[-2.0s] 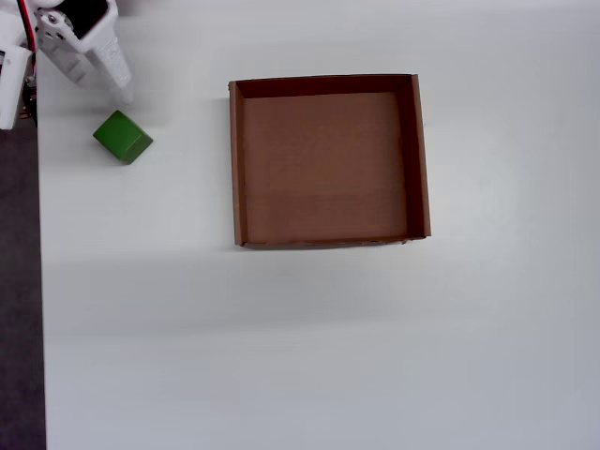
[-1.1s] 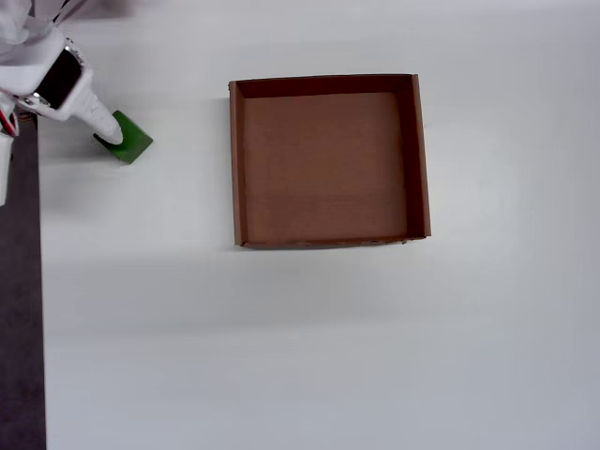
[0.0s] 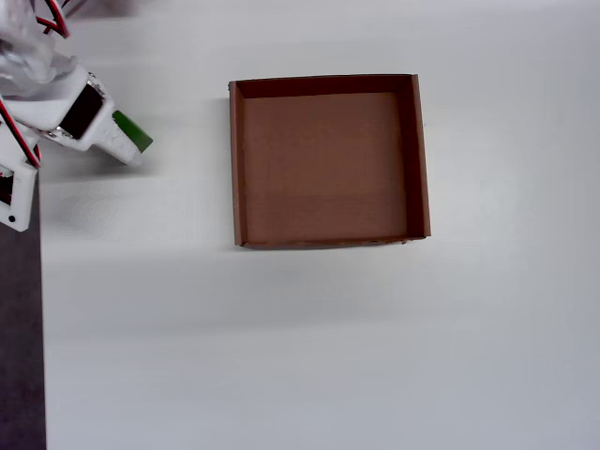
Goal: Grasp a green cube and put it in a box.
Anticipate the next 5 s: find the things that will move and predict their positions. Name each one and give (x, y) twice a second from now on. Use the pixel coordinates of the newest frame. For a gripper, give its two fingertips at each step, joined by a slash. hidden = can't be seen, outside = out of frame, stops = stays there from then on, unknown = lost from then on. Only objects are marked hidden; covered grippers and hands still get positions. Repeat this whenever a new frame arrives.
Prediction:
green cube: (123, 137) (124, 137) (125, 137) (124, 135) (123, 134) (124, 134) (144, 135) (211, 115) (263, 116) (287, 114) (290, 112)
white robot gripper: (139, 164)/(95, 132) (146, 157)/(101, 129) (151, 153)/(105, 126) (147, 151)/(105, 126) (142, 150)/(106, 126) (142, 151)/(107, 127) (167, 150)/(123, 128) (239, 121)/(189, 117) (292, 119)/(242, 120) (314, 113)/(267, 119) (314, 110)/(270, 117)

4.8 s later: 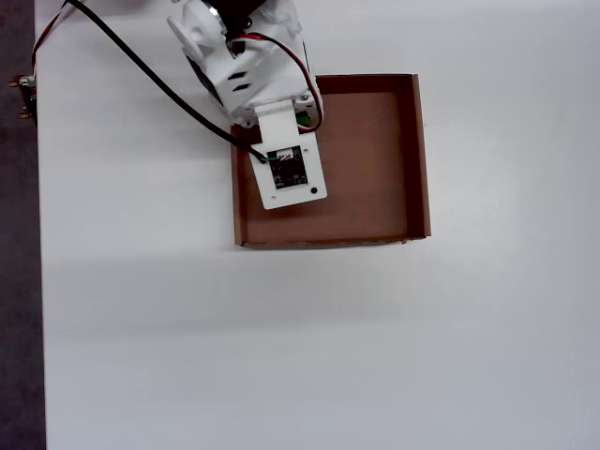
white robot gripper: (313, 110)/(270, 117) (315, 110)/(271, 117) (269, 124)/(218, 123) (202, 130)/(149, 119) (139, 111)/(99, 92) (134, 106)/(100, 87) stops

